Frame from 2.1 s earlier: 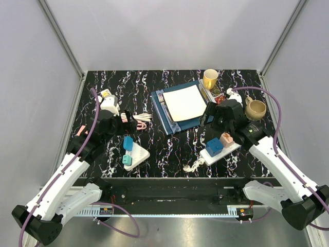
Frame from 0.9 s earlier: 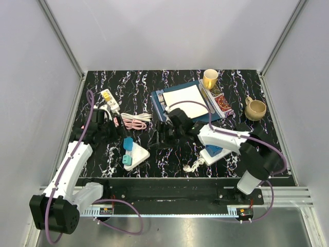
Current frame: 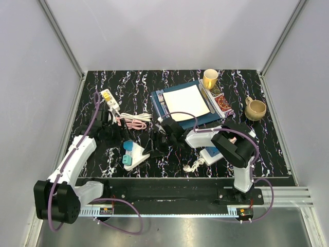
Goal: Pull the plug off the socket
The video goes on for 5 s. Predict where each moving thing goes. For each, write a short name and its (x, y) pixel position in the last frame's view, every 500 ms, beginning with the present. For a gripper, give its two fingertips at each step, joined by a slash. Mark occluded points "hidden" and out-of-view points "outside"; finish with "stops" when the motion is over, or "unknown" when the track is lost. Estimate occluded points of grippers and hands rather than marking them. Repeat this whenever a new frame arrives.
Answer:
bright blue plug: (128, 143) (128, 143) (127, 144) (127, 143) (127, 142) (127, 140) (126, 138) (126, 138) (126, 137) (124, 132) (134, 130)
robot's left gripper: (121, 145)/(133, 139) (122, 146)/(134, 141) (126, 146)/(132, 143) (127, 145)/(129, 144) (127, 143)/(129, 142) (126, 142)/(128, 141) (125, 140)/(127, 139) (126, 140)/(128, 139) (126, 138)/(128, 138) (123, 133)/(125, 132) (133, 131)/(136, 131)
robot's right gripper: (143, 154)/(151, 156) (142, 155)/(146, 157) (142, 155)/(145, 157) (144, 155)/(146, 156) (144, 153)/(147, 154) (143, 152)/(146, 153) (143, 150)/(146, 151) (143, 150)/(146, 152) (144, 151)/(146, 153) (140, 149)/(147, 152) (157, 131)/(168, 134)

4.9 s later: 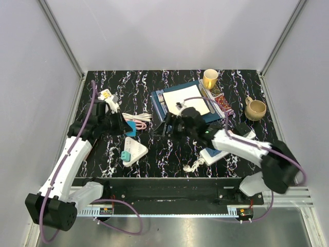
bright blue plug: (131, 129) (157, 142) (167, 149) (168, 151) stops
robot's left gripper: (130, 130)/(133, 130) (158, 145)/(160, 145) (165, 151)/(170, 150) (158, 149)/(169, 147) (137, 136)/(151, 135) (116, 149)/(130, 145) (121, 155)/(132, 151) (126, 155)/(131, 153) (126, 155)/(131, 153) (126, 154)/(130, 153) (121, 150)/(126, 149)
robot's right gripper: (153, 133)/(163, 136) (183, 128)/(195, 130) (185, 130)/(198, 131) (184, 131)/(197, 132) (177, 135)/(189, 136) (163, 141)/(174, 143) (145, 146)/(153, 149) (139, 148)/(147, 151) (140, 148)/(143, 150) (140, 148)/(143, 150) (136, 146)/(139, 147)

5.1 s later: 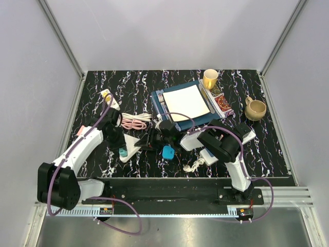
small teal plug: (123, 152) (123, 149) (120, 141) (130, 141) (140, 141) (150, 145) (153, 150) stops
robot's left gripper: (121, 150)/(126, 149) (120, 147)/(125, 145) (118, 140)/(123, 138) (120, 135)/(125, 134) (134, 137)/(138, 136) (149, 142)/(153, 142) (151, 148)/(158, 148) (145, 145)/(159, 144) (144, 132)/(159, 134) (181, 135)/(194, 145) (201, 134)/(212, 147)
robot's right gripper: (136, 146)/(139, 147) (138, 147)/(141, 149) (136, 146)/(139, 148) (135, 143)/(144, 148) (157, 135)/(170, 137) (178, 136)/(192, 139) (179, 136)/(193, 139) (181, 139)/(196, 142) (204, 131)/(219, 141) (231, 128)/(244, 139) (231, 125)/(243, 136)

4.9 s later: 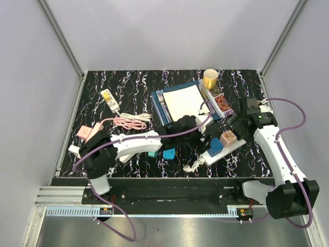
long white power strip: (227, 147) (227, 147) (227, 146) (227, 146) (225, 145) (223, 142) stops
dark blue cube plug: (214, 147) (214, 147) (214, 146) (214, 146) (214, 145) (212, 143) (212, 142) (211, 140) (200, 140) (189, 145) (189, 144)
pink cube plug: (228, 138) (228, 138) (228, 137) (227, 138) (226, 136) (223, 133) stops
black cube plug: (242, 131) (242, 131) (242, 130) (241, 130) (239, 128) (235, 125) stops
robot's left gripper: (199, 134)/(211, 147) (209, 138)/(219, 152) (211, 143)/(218, 152) (211, 143)/(218, 152) (210, 142)/(217, 150) (208, 140)/(215, 149) (208, 139)/(215, 148) (215, 135)/(223, 144) (193, 137)/(201, 144) (183, 143)/(192, 148) (183, 143)/(193, 148)
robot's right gripper: (232, 125)/(243, 136) (229, 125)/(241, 136) (228, 128)/(237, 138) (228, 135)/(233, 140) (227, 134)/(231, 138) (226, 133)/(229, 137) (226, 133)/(228, 137) (226, 132)/(228, 135) (226, 130)/(228, 134) (224, 133)/(228, 138) (223, 136)/(230, 144)

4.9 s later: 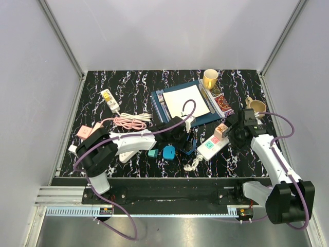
dark blue cube plug: (189, 145) (191, 140) (193, 136) hidden hidden hidden hidden hidden hidden hidden hidden
pink cube plug: (221, 132) (221, 132) (221, 132) (222, 132) (222, 132) (222, 132) (222, 132) (222, 132) (223, 132) (223, 131) (228, 129)
robot's left gripper: (184, 143)/(193, 148) (182, 141)/(193, 148) (182, 139)/(194, 146) (201, 139)/(210, 147) (206, 149)/(212, 153) (207, 150)/(213, 153) (207, 149)/(214, 152) (208, 147)/(215, 150) stops
robot's right gripper: (223, 137)/(230, 144) (223, 134)/(231, 143) (224, 130)/(233, 139) (223, 125)/(234, 134) (222, 125)/(234, 134) (220, 124)/(231, 134) (221, 126)/(228, 132) (221, 126)/(229, 133) (221, 126)/(229, 133) (222, 126)/(229, 133) (222, 120)/(229, 128)

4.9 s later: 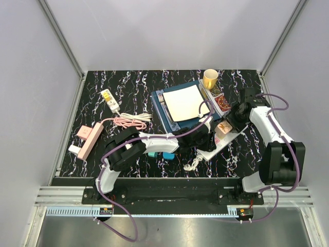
pink cube plug: (224, 129) (241, 131) (258, 133) (265, 137) (265, 141) (264, 139) (262, 133) stops
robot's right gripper: (222, 122)/(230, 130) (231, 116)/(238, 124) (264, 120)/(270, 130) (268, 135)/(272, 144) (268, 136)/(272, 145) (267, 132)/(274, 146) (265, 116)/(275, 131) (233, 112)/(246, 123) (229, 115)/(242, 125) (231, 119)/(239, 126) (229, 119)/(238, 125)

